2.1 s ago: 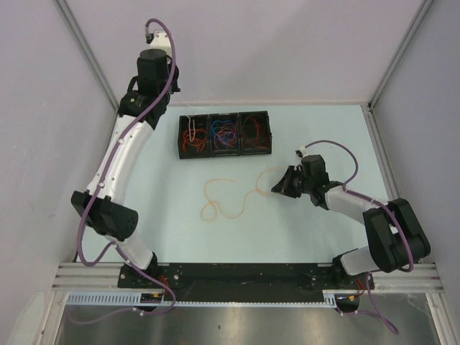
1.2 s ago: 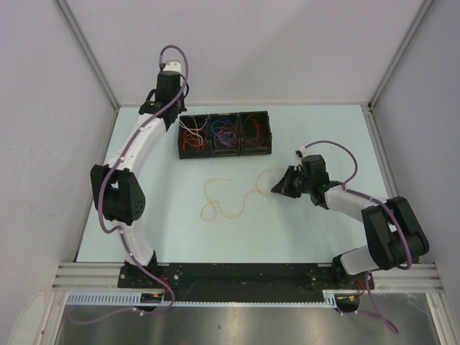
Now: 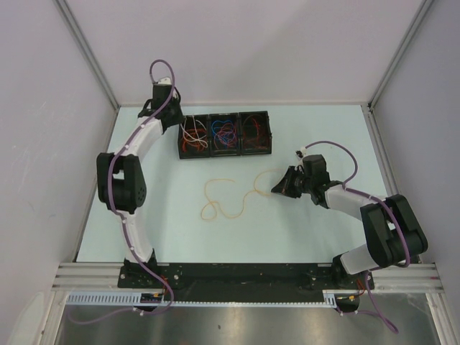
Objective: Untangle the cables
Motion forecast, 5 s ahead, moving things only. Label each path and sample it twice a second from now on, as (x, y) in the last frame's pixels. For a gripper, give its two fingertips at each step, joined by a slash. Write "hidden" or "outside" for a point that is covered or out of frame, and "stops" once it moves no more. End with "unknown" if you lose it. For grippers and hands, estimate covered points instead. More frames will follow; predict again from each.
yellow cable: (234, 196) (234, 196) (234, 196) (234, 196) (234, 196) (234, 196) (227, 197) (218, 199) stops
robot's left gripper: (180, 118)/(180, 118) (176, 115)/(176, 115) (188, 127)/(188, 127) (190, 125)/(191, 124) (179, 113)/(194, 110) (174, 116)/(193, 113) (188, 185)/(206, 184) (175, 187)/(194, 185) (174, 199)/(192, 196) (178, 200)/(196, 197) (195, 206)/(212, 207)
robot's right gripper: (273, 190)/(273, 190) (273, 190)/(273, 190) (273, 190)/(273, 190) (273, 189)/(273, 189) (273, 189)/(273, 189) (273, 190)/(273, 190) (261, 181)/(261, 181) (216, 196)/(216, 196) (211, 212)/(217, 212) (228, 196)/(238, 196) (264, 202)/(275, 204)

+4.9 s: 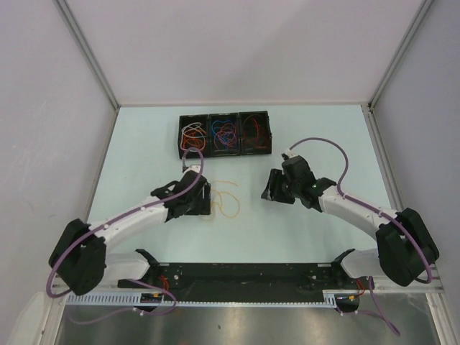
robot's left gripper: (190, 208)/(208, 208) (202, 201)/(217, 202) (208, 201)/(214, 202) (205, 202)/(216, 203) (205, 204)/(216, 205) (214, 202)/(214, 202) (218, 185)/(218, 185) (219, 178)/(220, 178) (204, 197)/(227, 201) (211, 196)/(230, 199) (217, 191)/(226, 192)

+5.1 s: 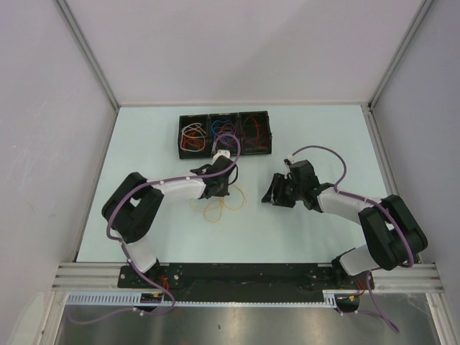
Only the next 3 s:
yellow cable: (219, 202) (220, 199) (224, 166) (228, 134) (227, 111) (222, 117) (217, 131)
robot's left gripper: (221, 191)/(222, 191) (220, 188)/(220, 188) (220, 158)/(220, 158) (222, 114)/(222, 114) (214, 86)/(214, 86) (219, 97)/(219, 97) (211, 117)/(227, 108)

